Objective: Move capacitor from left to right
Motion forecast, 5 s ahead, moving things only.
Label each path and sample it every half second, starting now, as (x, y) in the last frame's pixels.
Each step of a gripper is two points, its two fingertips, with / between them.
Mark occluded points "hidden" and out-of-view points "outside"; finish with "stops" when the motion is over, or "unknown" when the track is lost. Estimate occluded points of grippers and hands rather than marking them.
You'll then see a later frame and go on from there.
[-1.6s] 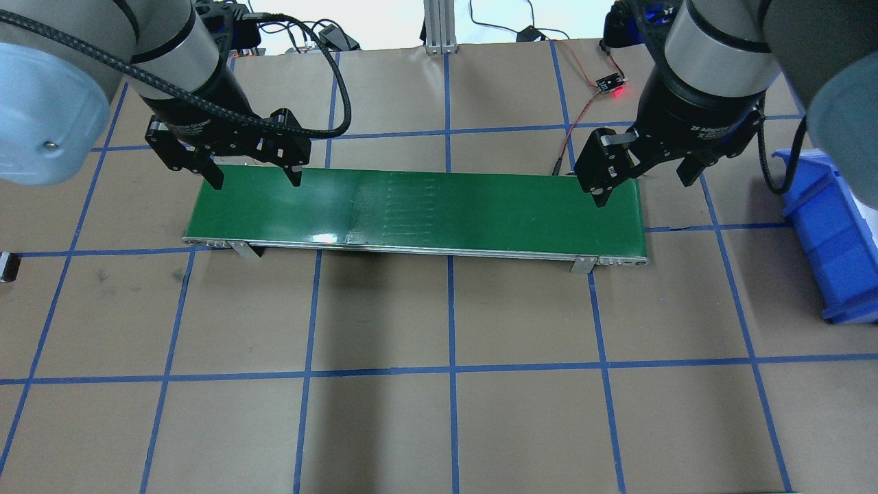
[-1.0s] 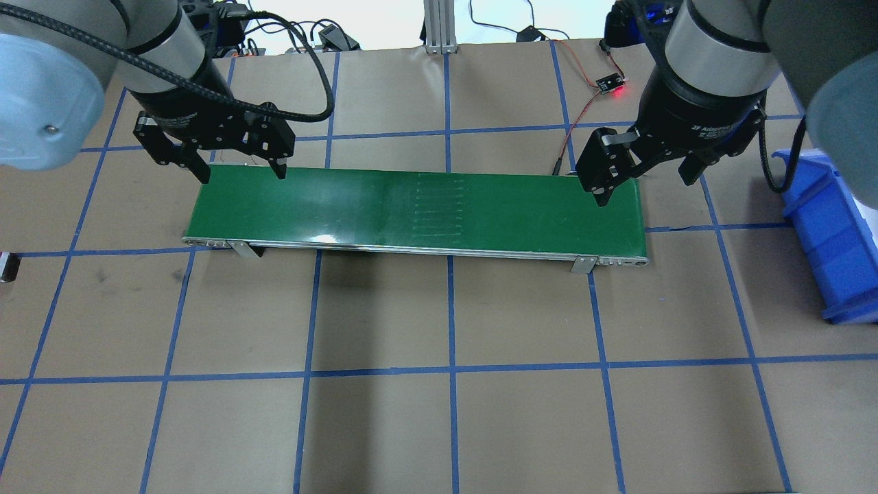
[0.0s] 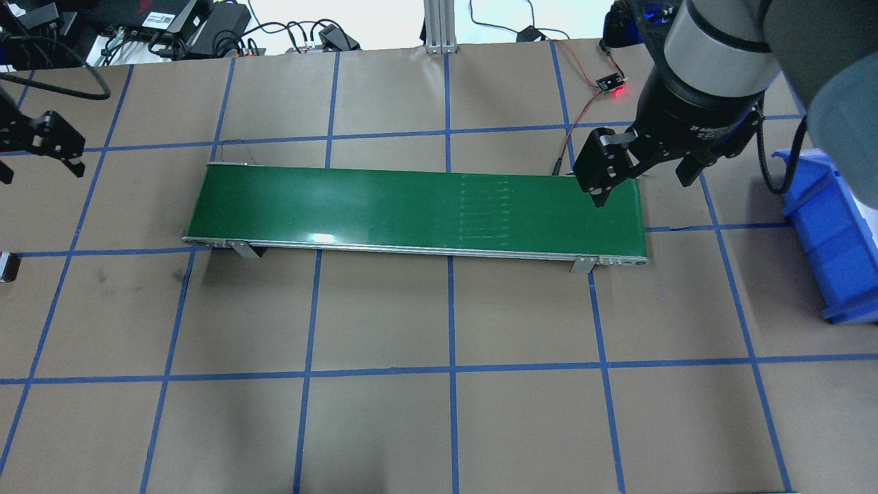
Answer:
black capacitor: (8, 268) (8, 268) (8, 268) (8, 268) (8, 268) (8, 268) (8, 268) (8, 268) (13, 235) (53, 194) (133, 157)
robot's left gripper: (18, 176)/(84, 170) outside/(8, 199) outside/(4, 229) outside/(17, 246) outside/(21, 253) outside/(22, 265) outside/(14, 277) outside/(9, 278) outside (24, 199)/(42, 201) (117, 163)/(135, 166)

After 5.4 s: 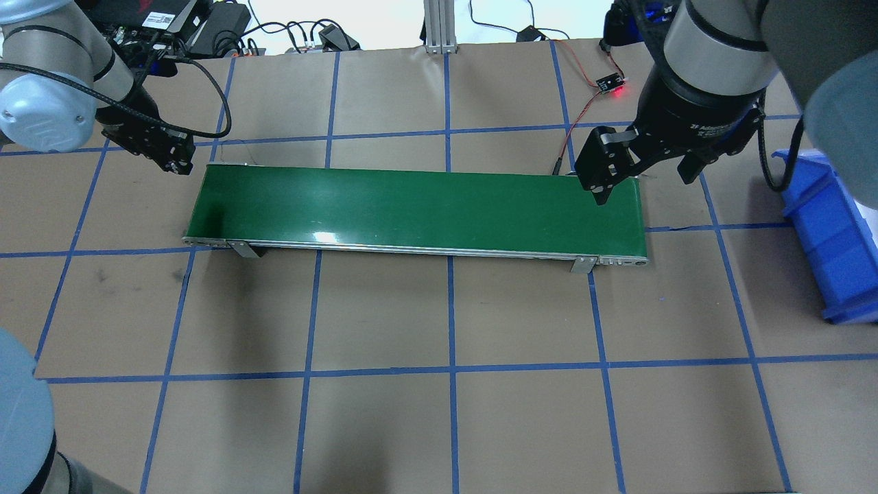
black capacitor: (182, 161) (196, 180) (204, 187) (212, 194) (224, 200) (244, 204) (266, 205) (288, 206) (311, 207) (335, 207) (359, 209)
robot's left gripper: (166, 167)/(184, 170) (184, 190)/(201, 191) (193, 203)/(210, 203) (198, 209)/(215, 209) (208, 211)/(225, 211) (198, 204)/(239, 202) (201, 201)/(255, 197) (199, 176)/(265, 171) (227, 155)/(297, 153) (223, 134)/(295, 131) (231, 151)/(304, 145)
robot's right gripper: (600, 196)/(679, 178) (600, 197)/(679, 178) (600, 197)/(679, 178) (600, 197)/(679, 179) (600, 197)/(679, 179) (601, 197)/(680, 179) (599, 196)/(676, 178) (574, 212)/(640, 197) (545, 213)/(600, 208) (544, 207)/(594, 208) (544, 199)/(594, 200)

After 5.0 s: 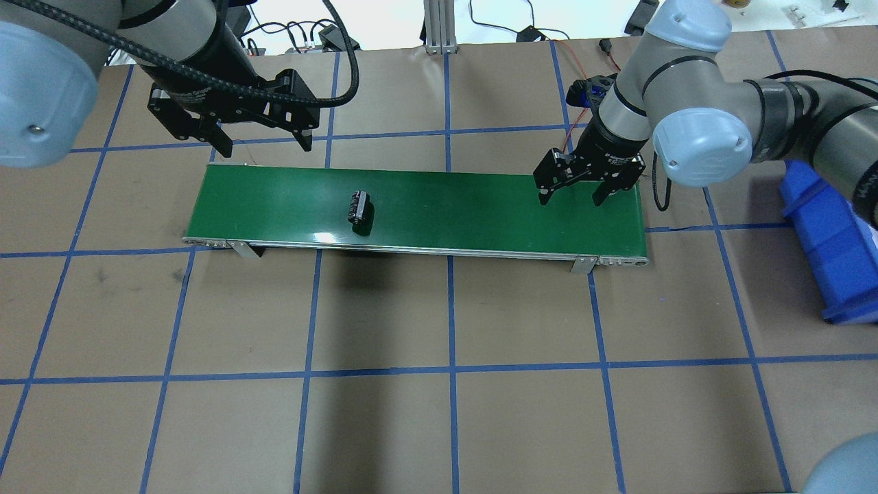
black capacitor: (359, 209) (383, 209) (407, 210) (431, 210) (455, 211) (479, 212) (503, 212) (527, 213) (552, 214) (577, 213) (616, 201)
robot's right gripper: (544, 199)/(594, 200) (547, 185)/(597, 185) (548, 186)/(597, 185) (539, 194)/(588, 189) (526, 194)/(574, 191) (523, 192)/(572, 197) (514, 196)/(562, 202) (509, 204)/(556, 208) (527, 206)/(574, 204) (557, 213)/(586, 209) (592, 198)/(610, 195)

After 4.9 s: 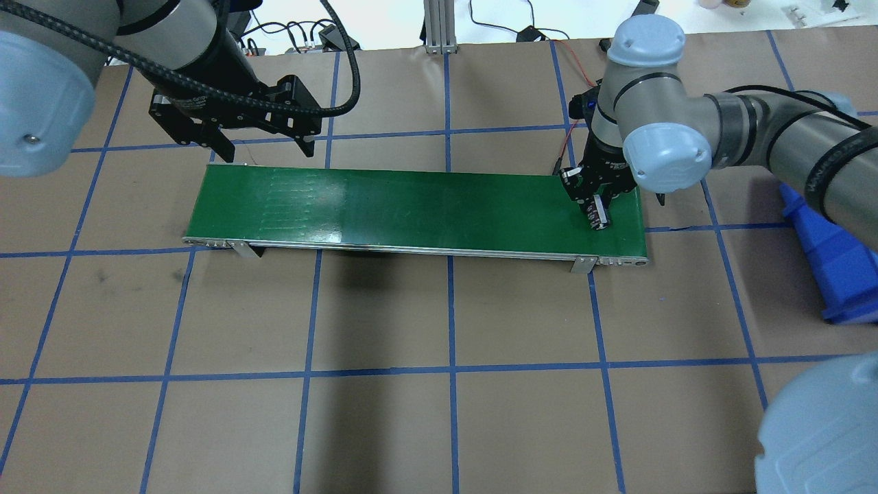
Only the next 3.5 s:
black capacitor: (597, 211) (680, 169) (739, 139) hidden hidden hidden hidden hidden
robot's right gripper: (584, 206)/(603, 204) (624, 169)/(643, 165) (761, 127)/(778, 117) outside outside (832, 162)/(874, 126) (690, 145)/(754, 117) (581, 162)/(656, 147)

